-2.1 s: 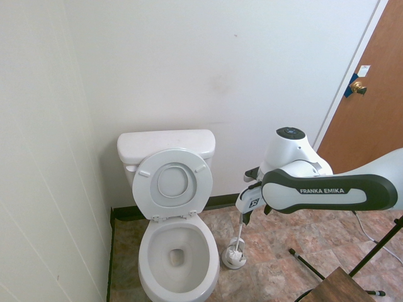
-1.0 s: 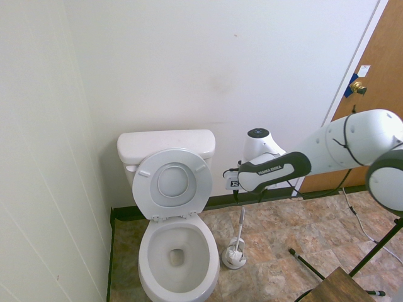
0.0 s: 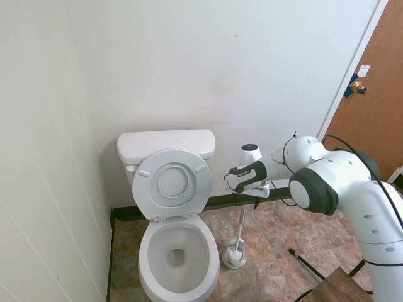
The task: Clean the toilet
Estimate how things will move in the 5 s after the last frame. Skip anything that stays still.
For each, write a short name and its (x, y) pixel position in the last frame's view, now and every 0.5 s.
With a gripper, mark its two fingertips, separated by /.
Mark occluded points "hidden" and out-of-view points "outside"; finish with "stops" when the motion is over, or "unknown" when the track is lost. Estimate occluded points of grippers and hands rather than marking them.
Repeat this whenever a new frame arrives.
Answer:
white toilet brush: (238, 239) (238, 239) (238, 239) (238, 239) (238, 239) (239, 240) (240, 241) (245, 239) (254, 225) (257, 208) (236, 205)
robot gripper: (237, 206)/(255, 209) (233, 213)/(250, 215) (232, 215)/(249, 218) (235, 215)/(248, 218) (239, 216)/(246, 218) (242, 218)/(247, 219) (244, 221)/(248, 221) (251, 221)/(255, 221) (261, 207)/(266, 208) (265, 190)/(270, 191) (243, 188)/(249, 188)

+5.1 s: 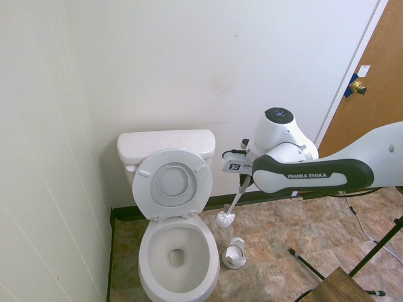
white toilet brush: (233, 205) (200, 223) (184, 230) (176, 231) (171, 233) (167, 243) (167, 254) (181, 263) (191, 253) (182, 248) (169, 245)
robot gripper: (241, 188)/(246, 188) (206, 209)/(212, 209) (187, 218)/(193, 218) (176, 220)/(182, 220) (170, 222)/(175, 222) (165, 234)/(170, 234) (164, 250)/(169, 250) (184, 262)/(189, 262) (196, 250)/(201, 251) (185, 242)/(190, 243) (169, 235)/(175, 235)

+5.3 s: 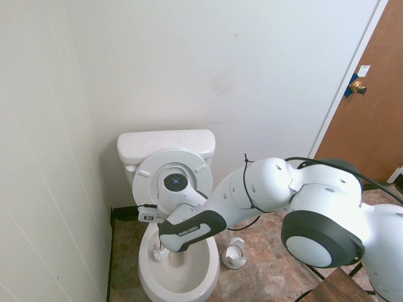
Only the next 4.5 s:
white toilet brush: (162, 243) (180, 235) (206, 211) (237, 202) (248, 211) (252, 214) (248, 231) (243, 237) (239, 239) (238, 240)
robot gripper: (161, 231)/(167, 231) (182, 221)/(187, 222) (213, 196)/(219, 198) (244, 188)/(250, 189) (253, 195)/(258, 196) (255, 200)/(260, 200) (249, 217)/(254, 216) (244, 221)/(248, 221) (239, 222)/(243, 221) (238, 222)/(242, 221)

